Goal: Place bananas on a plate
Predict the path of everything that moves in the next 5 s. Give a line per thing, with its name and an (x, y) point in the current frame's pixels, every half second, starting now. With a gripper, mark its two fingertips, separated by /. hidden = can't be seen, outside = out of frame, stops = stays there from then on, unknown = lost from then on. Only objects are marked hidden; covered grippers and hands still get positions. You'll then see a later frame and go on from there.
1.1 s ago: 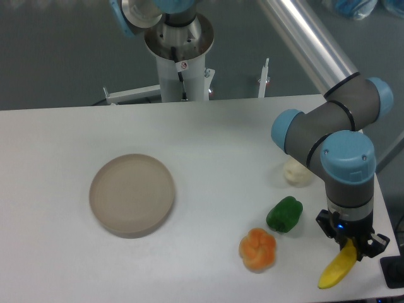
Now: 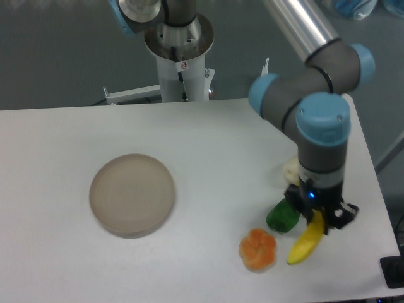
yellow banana: (314, 225) (218, 189) (162, 185) (152, 188) (142, 191) stops
gripper: (322, 229)/(314, 226) (229, 192)/(221, 190) (169, 185)/(162, 183) (153, 191)/(147, 190) (150, 194)/(144, 192) (147, 192)/(141, 190) (148, 196)/(142, 194) (155, 199)/(135, 191) (173, 201)/(141, 191) (248, 201)/(213, 191) (301, 187)/(266, 173)

